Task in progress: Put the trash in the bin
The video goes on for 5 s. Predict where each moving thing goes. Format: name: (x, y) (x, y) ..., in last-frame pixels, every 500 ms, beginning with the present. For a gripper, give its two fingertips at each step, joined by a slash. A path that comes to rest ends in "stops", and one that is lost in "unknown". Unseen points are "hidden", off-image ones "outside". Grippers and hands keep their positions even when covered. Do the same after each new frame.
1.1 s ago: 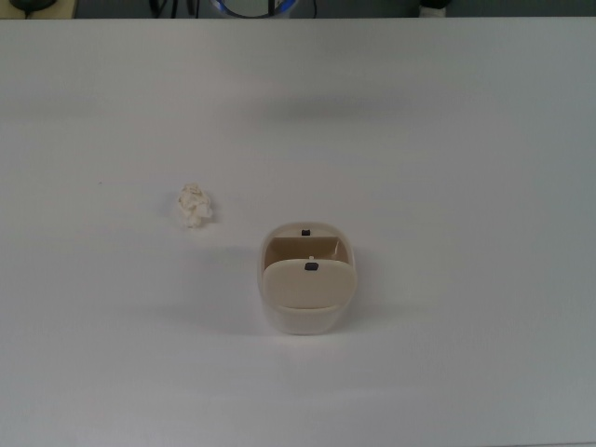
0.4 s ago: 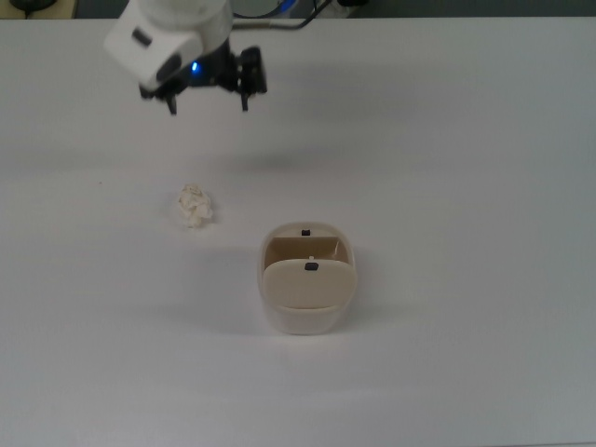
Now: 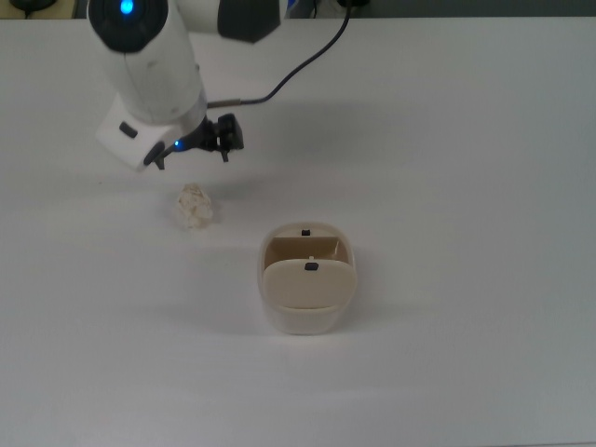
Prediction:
crumpled white paper ball: (195, 206) (195, 206) (193, 211) (185, 207) (229, 193) (296, 229) hidden hidden hidden hidden hidden
gripper: (163, 166)/(222, 160) (150, 189)/(204, 186) (157, 203)/(210, 200) (172, 209)/(201, 208) (203, 201)/(230, 198) (282, 243)/(311, 238) (270, 255)/(320, 248) (255, 201)/(317, 193) (214, 74)/(283, 71) outside outside

